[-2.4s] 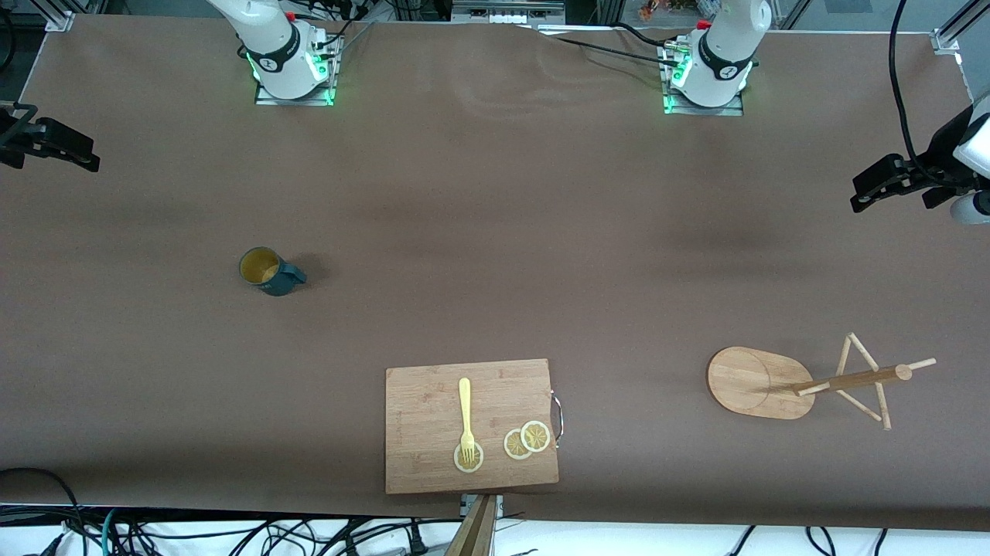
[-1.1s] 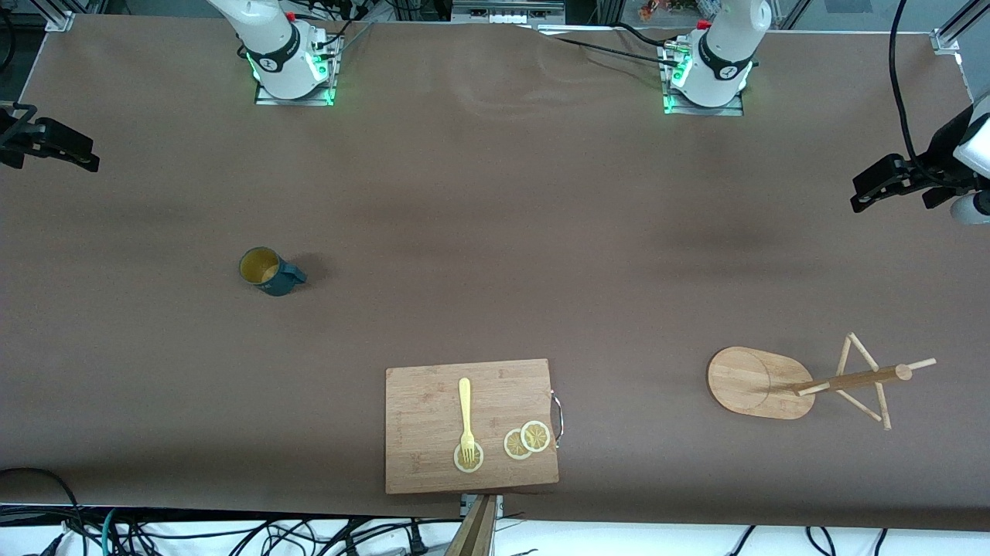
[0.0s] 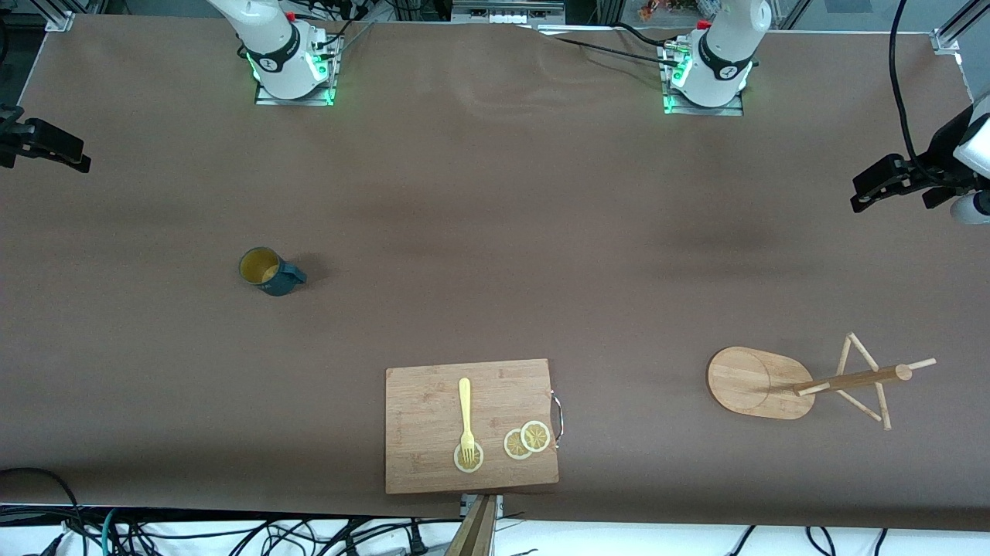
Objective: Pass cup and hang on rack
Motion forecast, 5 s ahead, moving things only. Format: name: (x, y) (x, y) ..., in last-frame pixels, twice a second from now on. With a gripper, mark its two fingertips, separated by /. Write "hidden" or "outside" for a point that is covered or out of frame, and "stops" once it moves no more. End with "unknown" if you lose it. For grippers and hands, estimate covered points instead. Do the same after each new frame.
robot's right gripper: (16, 161)/(85, 166) (18, 177)/(86, 183) (47, 200)/(110, 205) (88, 238)/(145, 241) (154, 263)/(201, 267) (187, 262)/(231, 265) (199, 266)/(240, 270) (212, 268)/(252, 273) (219, 269)/(258, 272) (236, 271)/(248, 272) (240, 278)/(242, 278)

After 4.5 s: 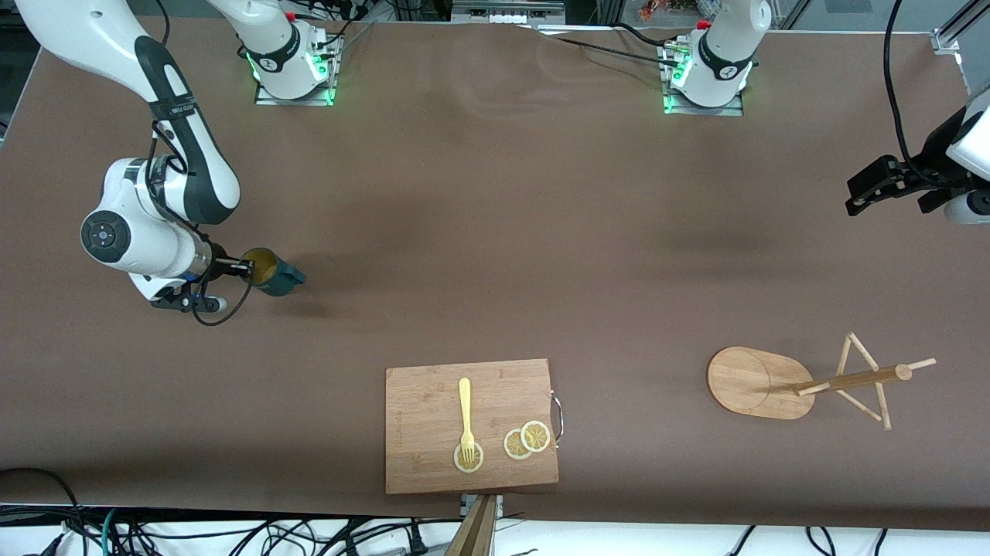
teal mug with yellow interior: (269, 272) (266, 281) (265, 281) (366, 274) (481, 261) (555, 239) (575, 224) stops
robot's left gripper: (852, 208)/(918, 205) (852, 208)/(918, 205) (852, 208)/(918, 205) (852, 208)/(918, 205) (852, 208)/(918, 205) (853, 208)/(918, 205) (854, 209)/(920, 205) (854, 208)/(920, 205) (854, 213)/(919, 209) (833, 229)/(892, 225) (793, 212)/(848, 210)
robot's right gripper: (235, 271)/(249, 272) (241, 277)/(243, 277) (232, 278)/(235, 278) (333, 267)/(335, 268) (465, 257)/(467, 257) (533, 233)/(535, 233) (555, 220)/(557, 220) (555, 219)/(557, 219) (549, 220)/(569, 219) (525, 218)/(570, 217) (430, 227)/(483, 221)

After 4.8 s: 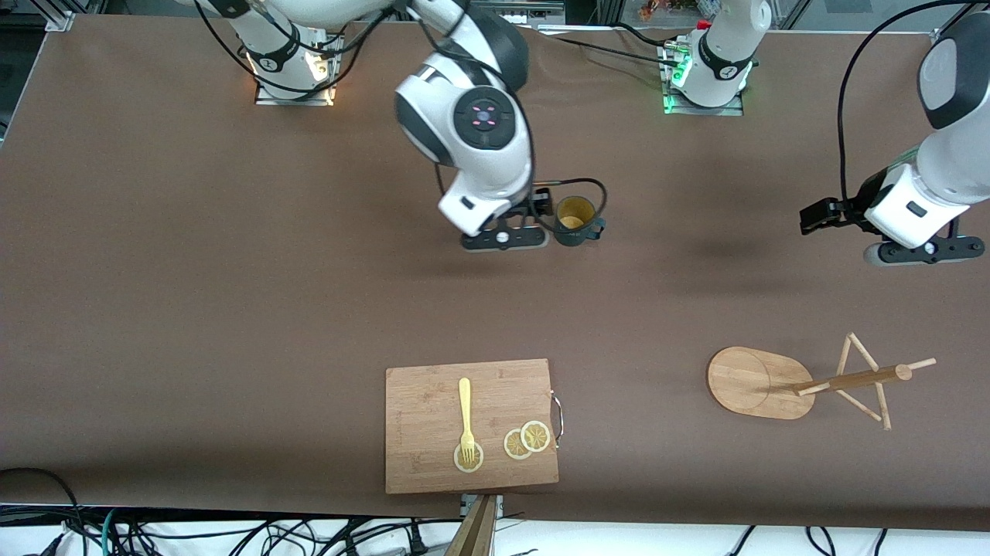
robot's left gripper: (805, 227)/(860, 224) (775, 211)/(826, 213) (771, 213)/(815, 222) (754, 212)/(788, 235) (742, 215)/(764, 248) (726, 220)/(740, 259) (679, 223)/(688, 261) (626, 233)/(635, 271) (604, 240)/(613, 278) (608, 241)/(617, 279) (607, 229)/(613, 266)
robot's right gripper: (483, 222)/(532, 219) (360, 241)/(416, 231) (190, 270)/(253, 259) (37, 236)/(107, 238) outside/(62, 189) (9, 182)/(78, 188) stops

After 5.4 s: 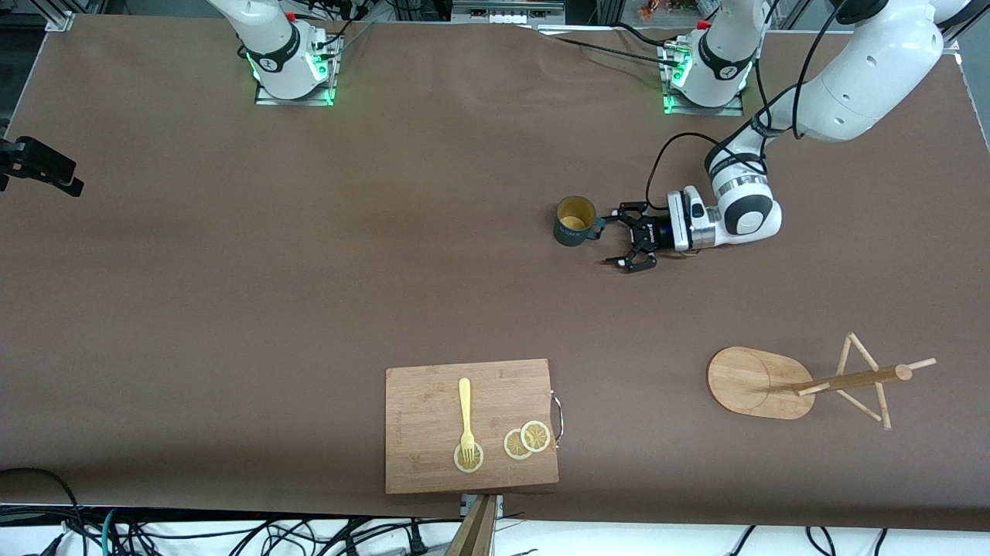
teal mug with yellow interior: (577, 221) (574, 222) (578, 222) (619, 238) (693, 233) (767, 229) (795, 255) (816, 285) (828, 304) (839, 318) (843, 334)
robot's left gripper: (600, 223)/(605, 261) (588, 221)/(590, 248) (591, 231)/(591, 239) (635, 246)/(637, 254) (722, 240)/(725, 249) (782, 230)/(780, 239) (815, 231)/(807, 236) (831, 270)/(821, 272) (837, 285)/(827, 286) (847, 300)/(837, 300) (849, 315)/(839, 315)

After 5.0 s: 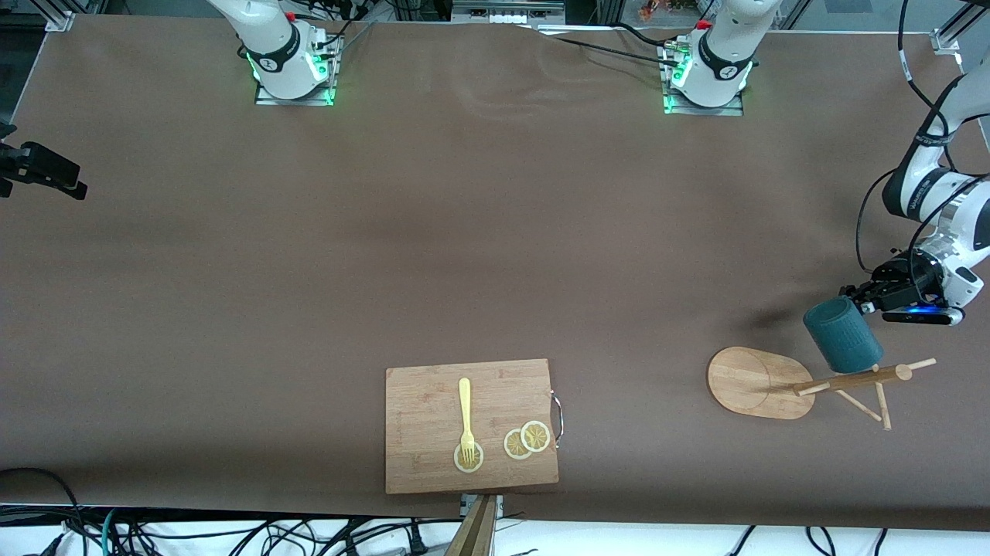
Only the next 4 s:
robot's left gripper: (849, 314)/(839, 314) (854, 322)/(843, 322) (879, 316)/(844, 321) (903, 263)/(893, 276) (947, 203)/(980, 221) (865, 183)/(918, 183) (838, 189)/(890, 177) stops

